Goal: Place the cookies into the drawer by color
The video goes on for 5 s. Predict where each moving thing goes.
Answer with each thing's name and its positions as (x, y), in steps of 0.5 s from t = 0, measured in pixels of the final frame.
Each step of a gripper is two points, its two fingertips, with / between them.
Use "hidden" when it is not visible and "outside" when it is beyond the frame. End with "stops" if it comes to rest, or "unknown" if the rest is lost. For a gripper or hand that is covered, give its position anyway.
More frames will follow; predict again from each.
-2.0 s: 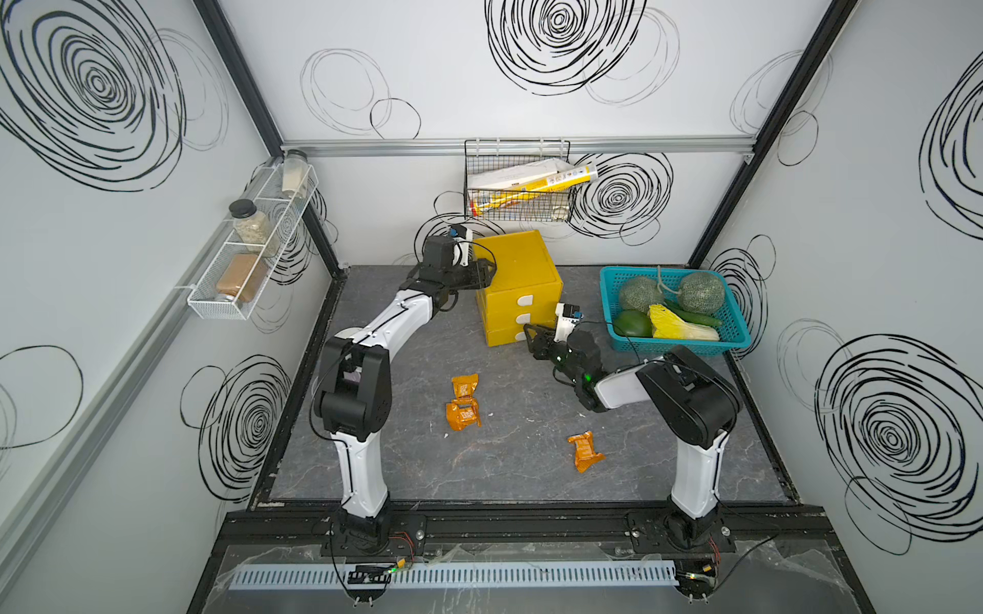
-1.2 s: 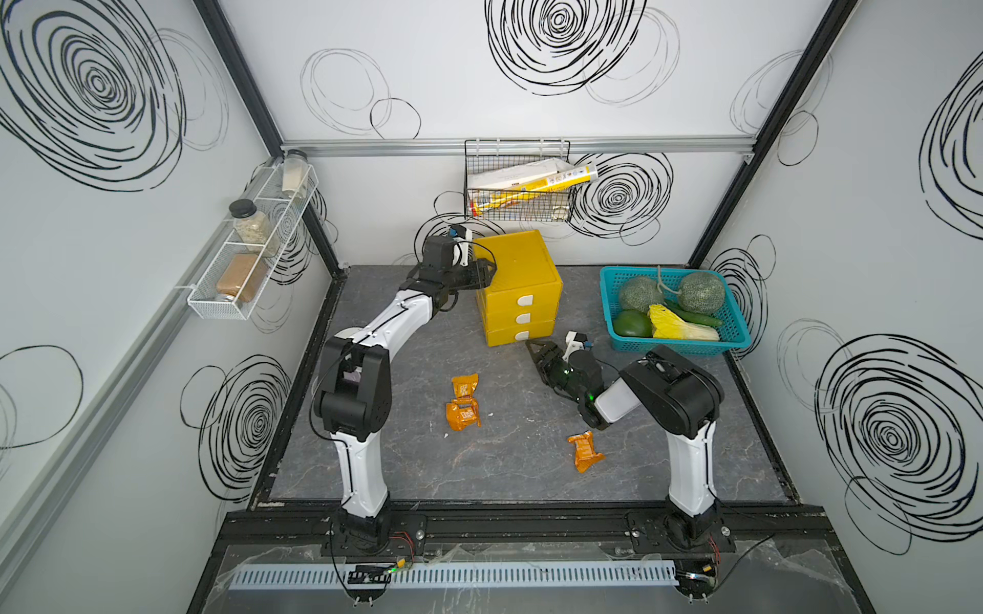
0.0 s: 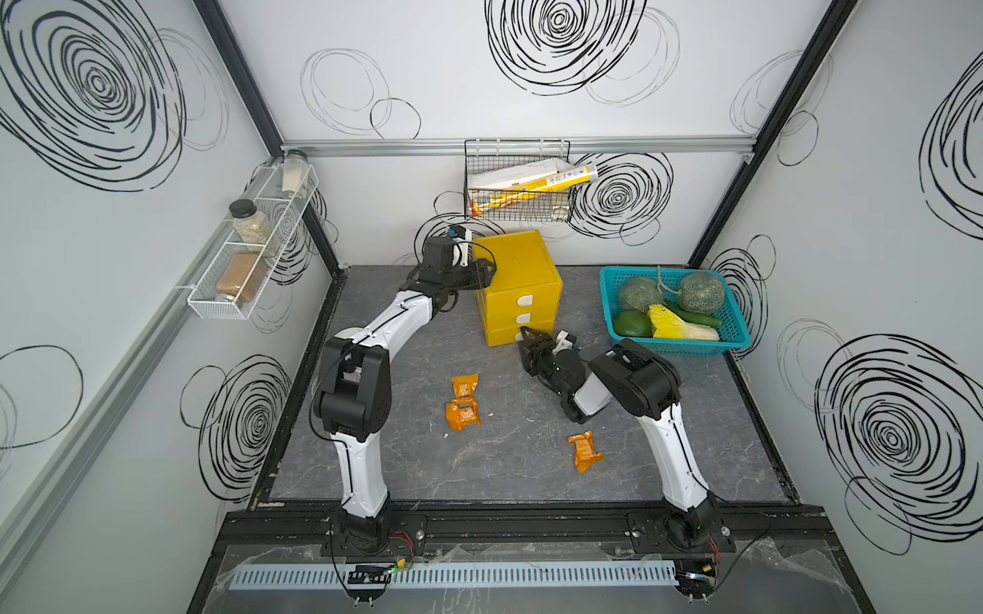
robot's right gripper: (524, 327)/(521, 341) (524, 327)/(523, 340) (523, 329)/(523, 338) (526, 333)/(525, 343) (532, 349)/(532, 359) (535, 358)/(536, 370) (526, 316)/(534, 330) (523, 319)/(544, 337) (522, 319)/(545, 337) (536, 336)/(559, 354) (533, 335)/(556, 353)

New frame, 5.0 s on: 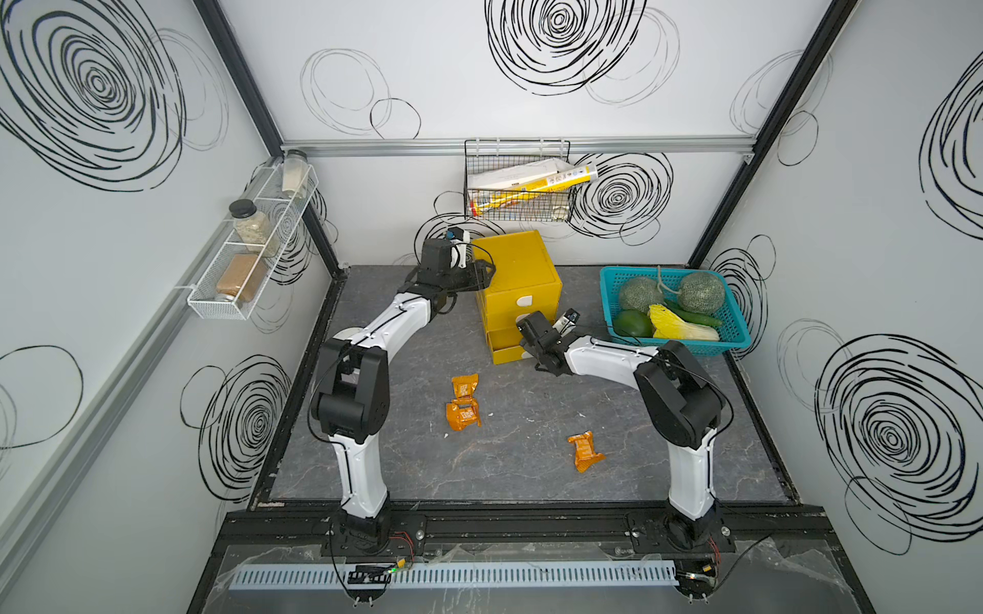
orange cookie packet: (585, 451) (585, 451) (585, 451) (585, 451) (585, 451) (585, 451) (585, 451) (585, 451) (585, 451) (584, 450) (573, 419)
robot's left gripper: (478, 271)/(496, 270) (478, 271)/(496, 270) (478, 271)/(496, 270) (474, 275)/(498, 273) (466, 275)/(500, 279) (451, 297)/(486, 315) (444, 347)/(474, 371) (445, 354)/(472, 382) (446, 354)/(472, 382) stops
robot's right gripper: (533, 335)/(556, 353) (534, 338)/(557, 355) (541, 349)/(565, 367) (555, 349)/(583, 366) (577, 371)/(609, 377) (576, 398)/(604, 396) (572, 426)/(598, 425) (570, 449)/(597, 445) (573, 456)/(597, 453) (577, 450)/(591, 448) (564, 417)/(577, 414)

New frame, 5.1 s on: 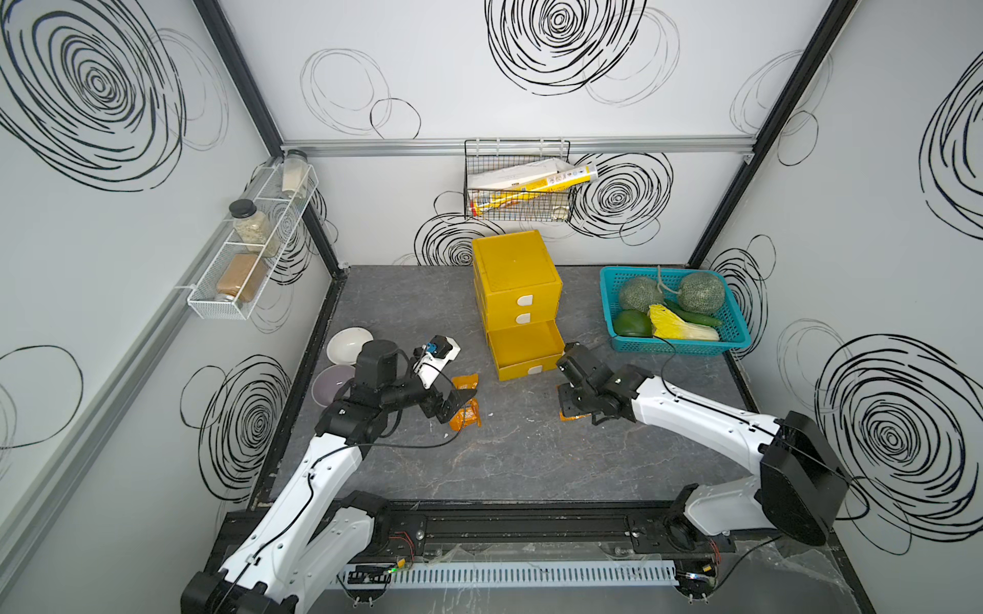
orange cookie packet: (568, 407) (560, 351) (551, 341) (543, 345) (538, 347) hidden hidden hidden (538, 347) stops
robot's right gripper: (563, 400)/(576, 398) (554, 345)/(566, 344) (545, 333)/(557, 331) (536, 332)/(556, 328) (533, 337)/(566, 330) (518, 359)/(549, 343) (490, 387)/(513, 363) (462, 415)/(478, 389) (450, 419)/(462, 395) (452, 424)/(462, 403) (460, 427)/(469, 410)

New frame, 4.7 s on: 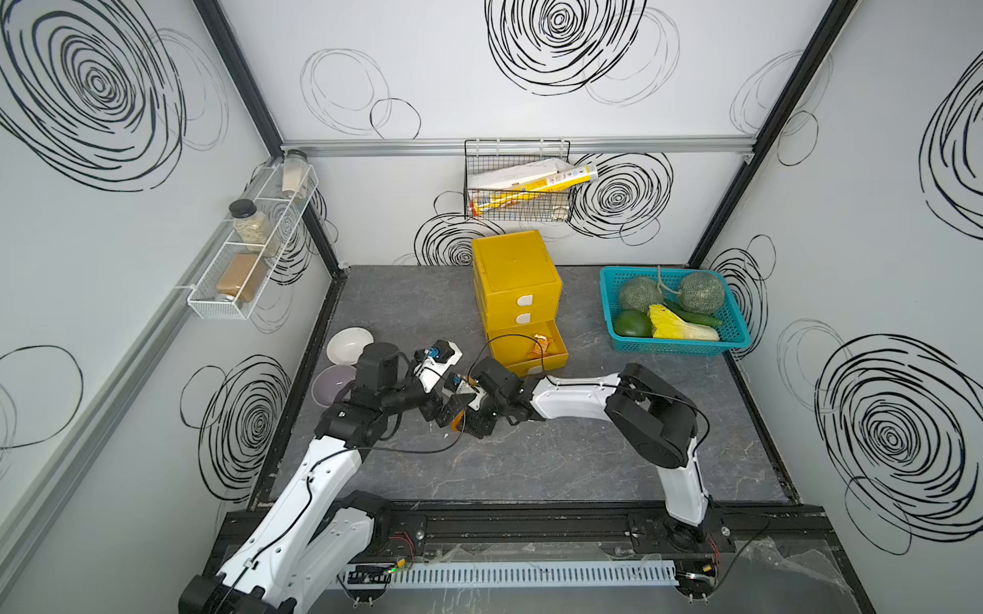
orange cookie packet: (464, 418) (465, 419) (484, 422) (506, 395) (528, 368) (528, 347) (515, 348) stops
robot's right gripper: (457, 429)/(468, 408) (464, 423)/(470, 412) (483, 427)/(490, 416) (497, 412)/(505, 402) (520, 365)/(530, 360) (524, 339)/(536, 337) (512, 335)/(530, 333) (522, 332)/(546, 331) (550, 342)/(582, 339) (575, 356)/(616, 346) (590, 365)/(632, 352)

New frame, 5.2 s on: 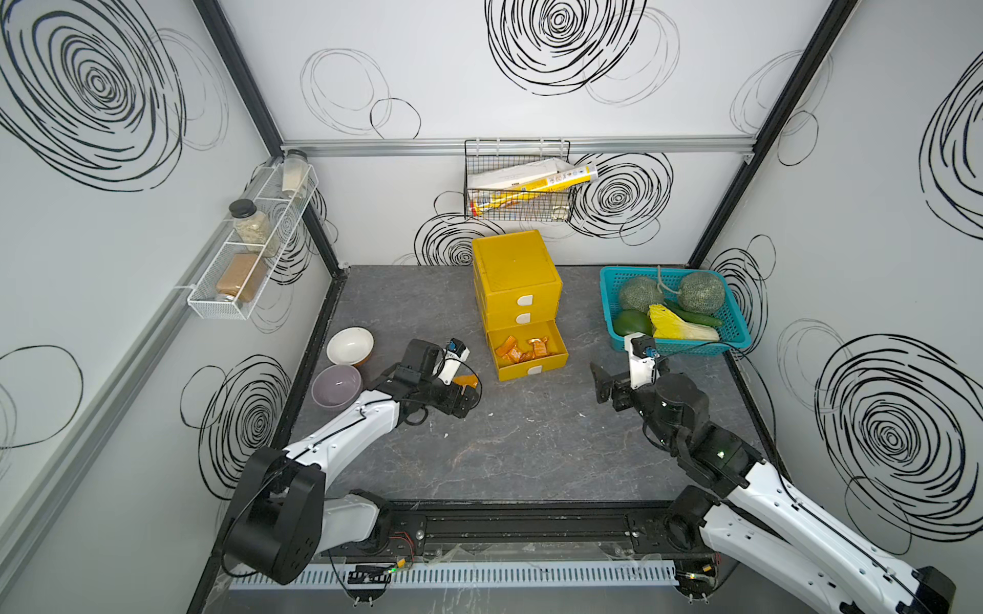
orange cookie packet: (464, 385) (464, 387) (465, 388) (470, 387) (471, 387) (482, 369) (510, 354) (521, 352) stops
robot's left gripper: (448, 383)/(477, 398) (451, 382)/(480, 391) (453, 387)/(478, 394) (456, 386)/(476, 391) (461, 387)/(473, 390) (470, 367)/(482, 372) (504, 330)/(515, 338) (505, 332)/(520, 344) (504, 311)/(528, 329) (493, 257)/(523, 275) (496, 256)/(522, 268)
robot's right gripper: (591, 364)/(633, 351) (593, 363)/(636, 351) (595, 362)/(637, 350) (595, 362)/(638, 350) (596, 362)/(639, 350) (596, 361)/(639, 350) (597, 361)/(640, 350) (596, 361)/(640, 350) (589, 365)/(631, 353) (579, 378)/(609, 372) (564, 382)/(586, 379)

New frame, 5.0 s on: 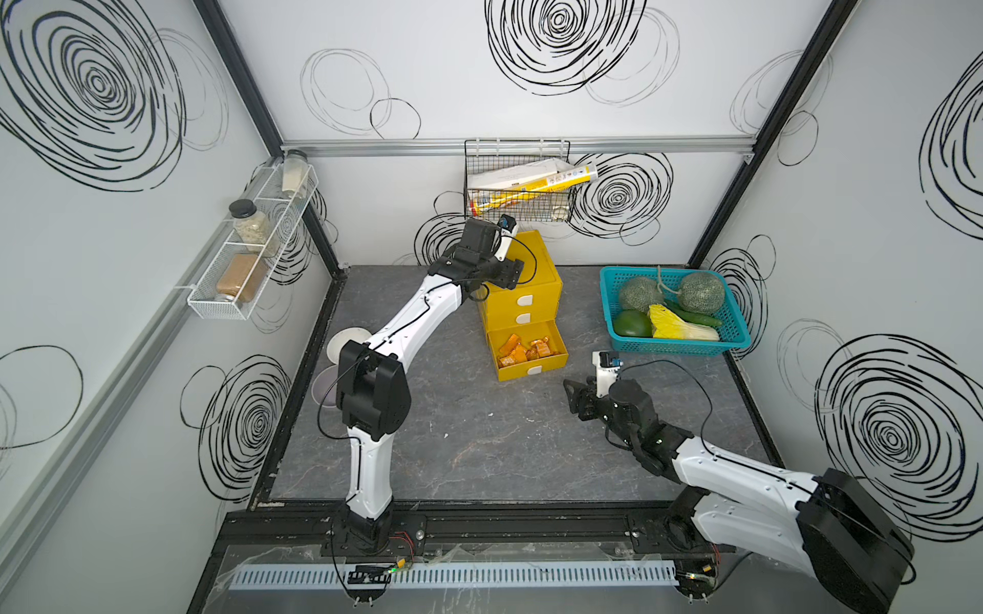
yellow drawer: (527, 350) (527, 350) (526, 349) (524, 344) (516, 333) (515, 327) (515, 324) (515, 324) (514, 322) (511, 316) (511, 315)
orange cookie packet: (541, 347) (541, 347) (540, 346) (538, 342) (528, 332) (527, 325) (527, 323) (527, 322) (527, 322) hidden hidden
orange cookie packet: (510, 352) (510, 352) (510, 351) (508, 345) (501, 336) (499, 330) (499, 327) (499, 327) (499, 327) hidden hidden
orange cookie packet: (519, 353) (519, 353) (519, 353) (516, 348) (508, 336) (507, 330) (507, 327) (507, 327) (507, 327) hidden hidden
robot's right gripper: (564, 382)/(586, 379) (550, 386)/(571, 383) (538, 372)/(551, 370) (527, 363)/(538, 361) (523, 351)/(527, 350) (524, 343)/(528, 342) (522, 337)/(527, 337) (526, 346)/(529, 347) (519, 347)/(519, 347) (517, 332)/(518, 333) (529, 347)/(530, 348)

